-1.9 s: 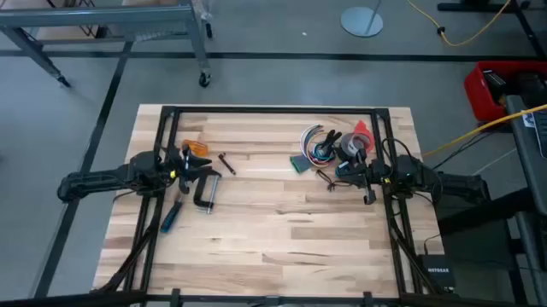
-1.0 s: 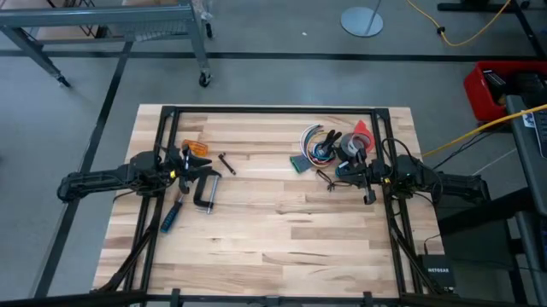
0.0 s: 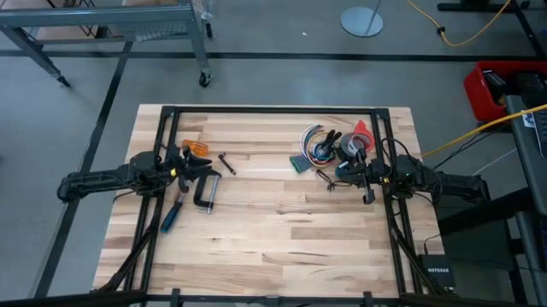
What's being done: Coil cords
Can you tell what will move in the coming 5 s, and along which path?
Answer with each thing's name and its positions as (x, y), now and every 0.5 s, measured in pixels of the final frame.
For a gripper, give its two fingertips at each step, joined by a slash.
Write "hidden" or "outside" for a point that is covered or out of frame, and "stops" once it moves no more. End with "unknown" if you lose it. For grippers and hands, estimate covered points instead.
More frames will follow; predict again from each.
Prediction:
robot's right gripper: (338, 177)/(338, 176) (338, 178)/(338, 177) (339, 174)/(339, 173) (340, 169)/(340, 168) (340, 167)/(340, 159) (340, 163)/(340, 157) (349, 164)/(352, 159) (352, 175)/(358, 170) (352, 177)/(360, 173) (353, 172)/(361, 168) (349, 169)/(356, 166)

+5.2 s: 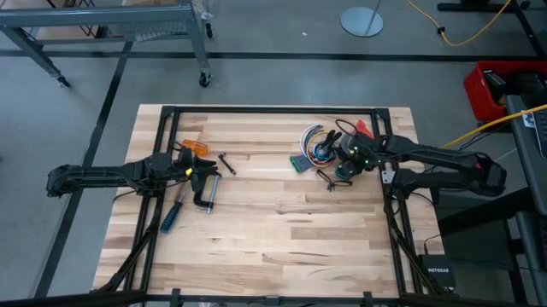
green wire spool: (344, 171) (344, 171) (335, 170) (330, 172) (327, 172) (325, 172) (324, 172) (323, 172) (320, 171) (313, 169) (307, 166)
red tape dispenser: (361, 138) (361, 138) (352, 136) (349, 137) (341, 141) (337, 145) stops
robot's right gripper: (352, 170)/(360, 166) (351, 172)/(358, 169) (339, 173)/(346, 170) (336, 177)/(342, 174) (337, 176)/(338, 175) (337, 175)/(337, 175) (334, 174)/(335, 174) (333, 173)/(337, 171) (330, 171)/(334, 170) (322, 174)/(324, 173) (315, 173)/(315, 173)

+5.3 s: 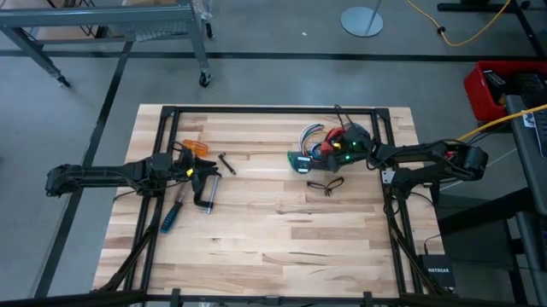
green wire spool: (303, 165) (295, 168) (285, 169) (278, 172) (275, 181) (274, 187) (274, 188) (276, 187) stops
robot's left gripper: (217, 165)/(218, 169) (217, 165)/(218, 169) (219, 166)/(218, 171) (218, 176)/(216, 183) (252, 185)/(251, 192) (265, 184)/(265, 191) (265, 186)/(265, 189) (265, 183)/(265, 183) (262, 182)/(262, 182) (259, 183)/(259, 186) (259, 181)/(260, 189)
robot's right gripper: (310, 166)/(310, 166) (304, 169)/(304, 169) (294, 177)/(294, 177) (287, 176)/(287, 176) (285, 185)/(285, 185) (284, 195)/(284, 195) (284, 194)/(284, 194) (287, 196)/(287, 196) (288, 189)/(288, 189) stops

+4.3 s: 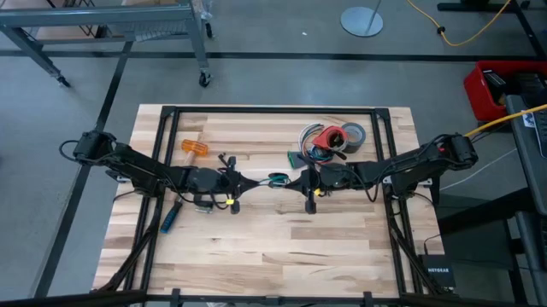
robot's left gripper: (259, 185)/(259, 185) (258, 182)/(259, 190) (261, 179)/(261, 187) (262, 182)/(262, 188) (257, 184)/(257, 184) (249, 180)/(249, 180) (242, 187)/(242, 187) (260, 193)/(260, 193) (261, 194)/(261, 195) (261, 193)/(261, 193) (261, 171)/(262, 177)
robot's right gripper: (285, 186)/(285, 186) (286, 186)/(286, 186) (285, 190)/(285, 190) (283, 190)/(283, 190) (292, 193)/(292, 193) (296, 193)/(296, 193) (295, 189)/(295, 189) (288, 183)/(288, 183) (285, 188)/(285, 188) stops

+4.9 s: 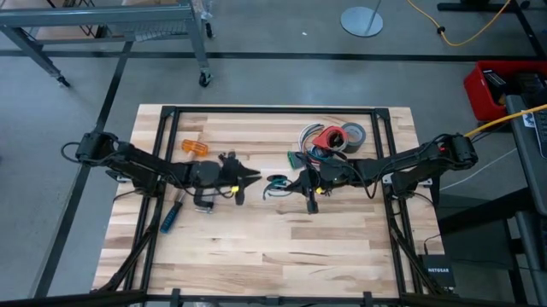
green wire spool: (277, 182) (276, 179) (275, 177) (277, 177) (283, 180) (288, 183) (290, 180) (286, 180) stops
robot's left gripper: (261, 173)/(262, 177) (261, 186)/(262, 194) (263, 182)/(263, 189) (263, 179)/(263, 179) (262, 180)/(262, 180) (241, 197)/(241, 197) (248, 193)/(248, 195) (254, 177)/(256, 187) (261, 180)/(263, 189) (265, 183)/(265, 186) (266, 179)/(266, 179)
robot's right gripper: (285, 189)/(285, 189) (284, 181)/(284, 181) (281, 182)/(281, 182) (286, 186)/(286, 186) (297, 185)/(297, 185) (301, 185)/(301, 185) (300, 185)/(300, 185) (295, 186)/(295, 186) stops

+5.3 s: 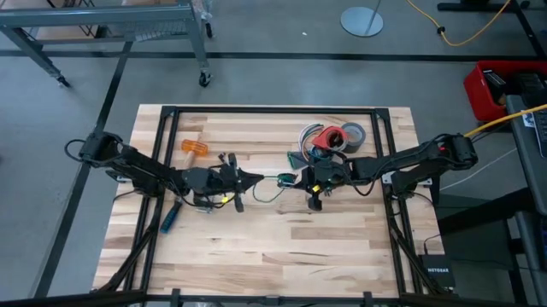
robot's left gripper: (264, 178)/(264, 178) (240, 200)/(240, 200) (254, 186)/(255, 190) (264, 184)/(265, 193) (269, 180)/(270, 188) (268, 185)/(268, 185) (252, 190)/(252, 191) (252, 203)/(251, 209) (266, 186)/(266, 195) (270, 181)/(271, 189) (270, 179)/(271, 188)

